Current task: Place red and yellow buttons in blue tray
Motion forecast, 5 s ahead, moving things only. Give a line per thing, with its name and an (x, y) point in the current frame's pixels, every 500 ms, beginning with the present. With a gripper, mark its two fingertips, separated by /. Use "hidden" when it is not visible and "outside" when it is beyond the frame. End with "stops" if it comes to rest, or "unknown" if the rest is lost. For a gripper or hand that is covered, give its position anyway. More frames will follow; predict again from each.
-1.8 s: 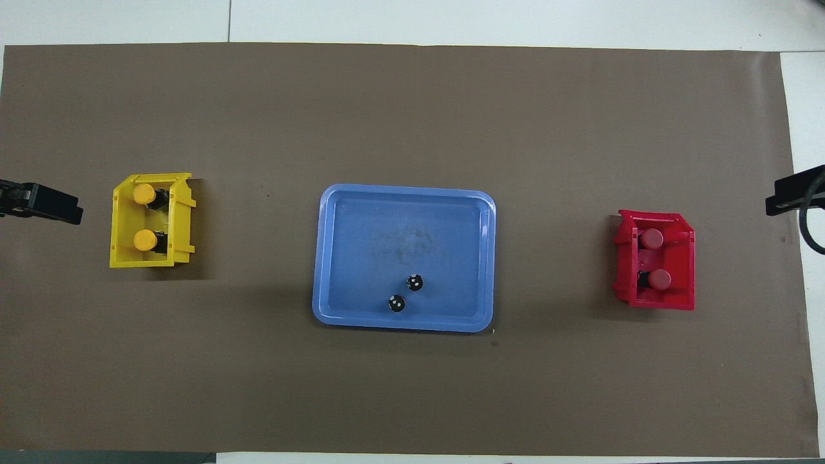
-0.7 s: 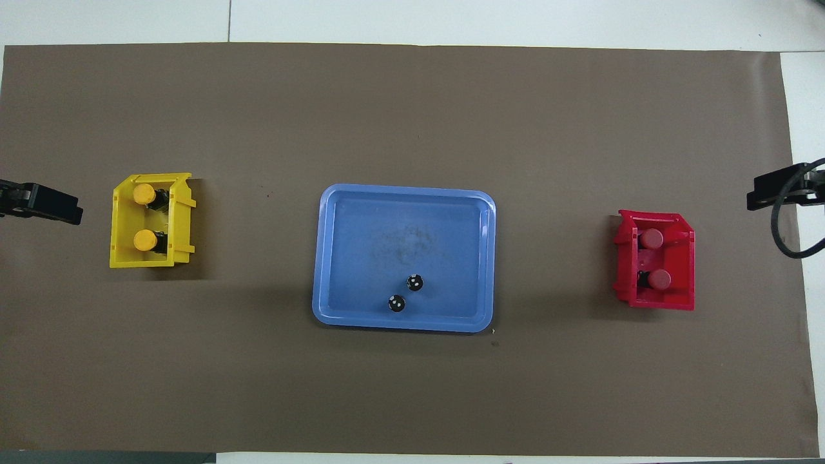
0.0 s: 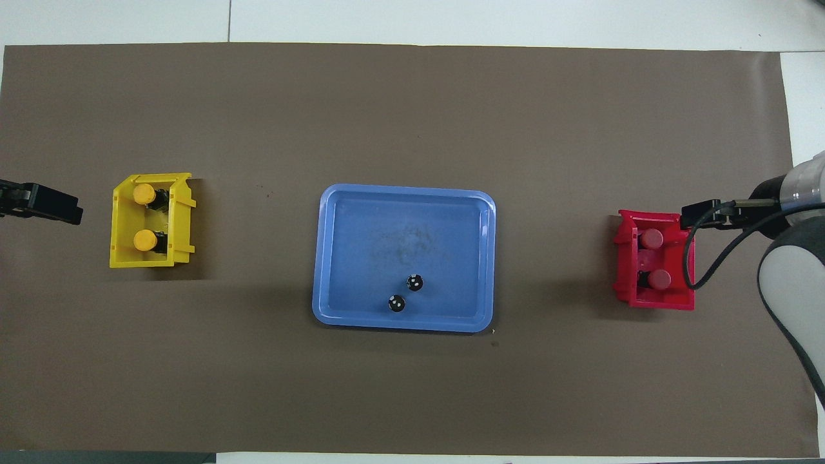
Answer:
red button: (651, 238) (651, 238) (651, 238) (651, 238) (651, 238) (651, 238) (651, 238) (651, 238) (651, 238) (654, 235) (566, 216)
robot's right gripper: (740, 224)/(682, 222) (698, 229)/(651, 229) (681, 227)/(641, 228) (675, 228)/(637, 229) (674, 232)/(638, 234) (672, 234)/(638, 237) (673, 235)/(638, 238) (674, 236)/(643, 239) (665, 237)/(640, 240) (673, 231)/(652, 233) (630, 195)/(605, 196)

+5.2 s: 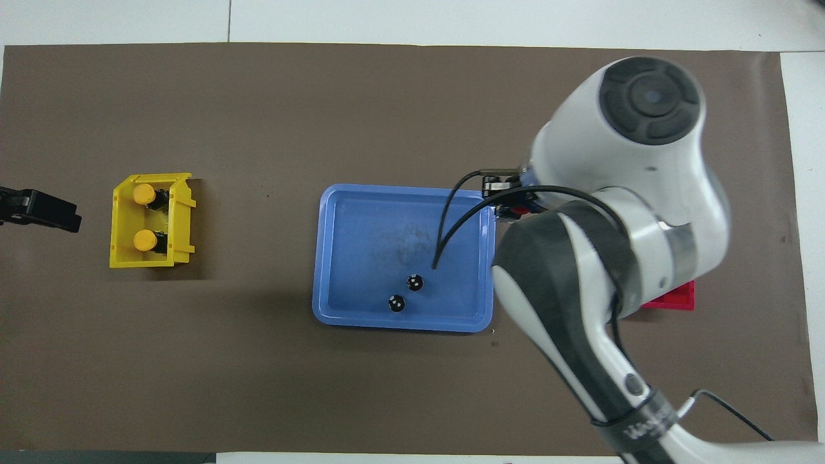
red button: (514, 205) hidden hidden hidden (420, 236) stops
yellow button: (149, 241) (149, 241) (149, 241) (149, 241) (149, 241) (149, 241) (159, 233) (213, 212) (324, 228) hidden (375, 229)
robot's left gripper: (69, 223)/outside (70, 222)/outside (99, 209)/(41, 209) (136, 213)/(95, 213) (149, 230)/(114, 230) (153, 237)/(126, 237) (129, 223)/(105, 223) (238, 203)/(212, 207) (341, 221)/(319, 227) (378, 232)/(358, 238) (385, 220)/(350, 232)
robot's right gripper: (527, 206)/(502, 204) (440, 233)/(417, 231) (435, 234)/(414, 233) (442, 227)/(408, 225) (598, 204)/(556, 205) (698, 258)/(661, 263) (687, 258)/(652, 263) (673, 263)/(640, 267) (669, 269)/(638, 273) (666, 272)/(639, 276) (662, 274)/(642, 277)

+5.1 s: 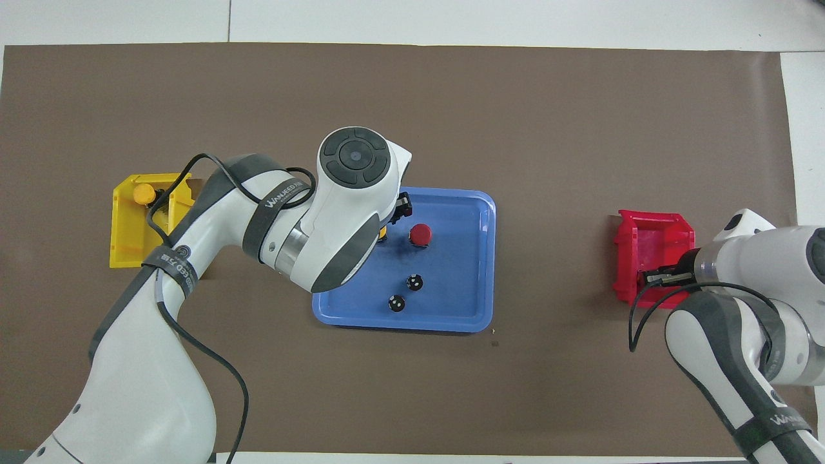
red button: (656, 278) (672, 262) (583, 229) (483, 219) hidden hidden (467, 229) stops
yellow button: (149, 196) hidden hidden (149, 196) (149, 196) (149, 196) (149, 196) (194, 174) (269, 194) (326, 219) (340, 222)
robot's left gripper: (386, 217)/(343, 231) (266, 205)/(205, 215) (92, 214)/(22, 212) (129, 204)/(85, 204) (143, 188)/(109, 188) (153, 188)/(120, 189) (151, 193)/(130, 193) (137, 153)/(111, 157) (299, 190)/(277, 194) (332, 209)/(311, 214) (343, 212)/(323, 217)
robot's right gripper: (663, 273)/(642, 276) (693, 255)/(671, 258) (588, 209)/(562, 209) (489, 214)/(467, 213) (476, 225)/(455, 224) (497, 218)/(459, 215) (659, 183)/(600, 170) outside/(774, 202) outside/(795, 212) stops

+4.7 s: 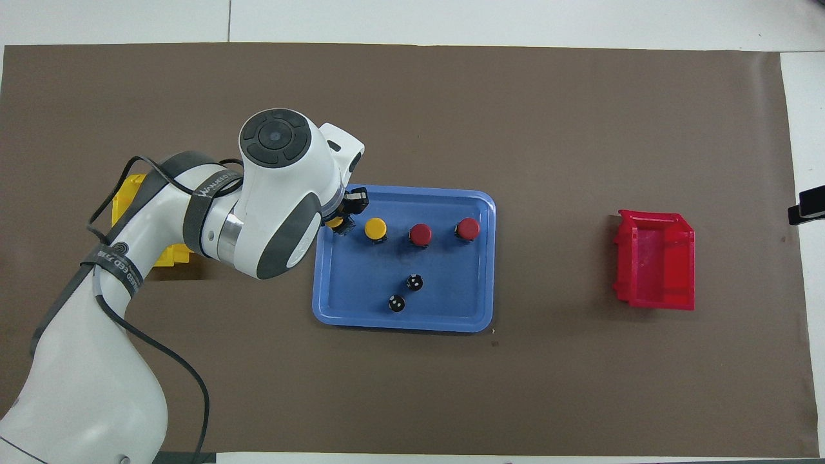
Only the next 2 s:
robot's left gripper: (341, 213)/(321, 218) (343, 213)/(321, 218) (344, 210)/(299, 220) (256, 204)/(198, 206) (108, 209)/(42, 209)

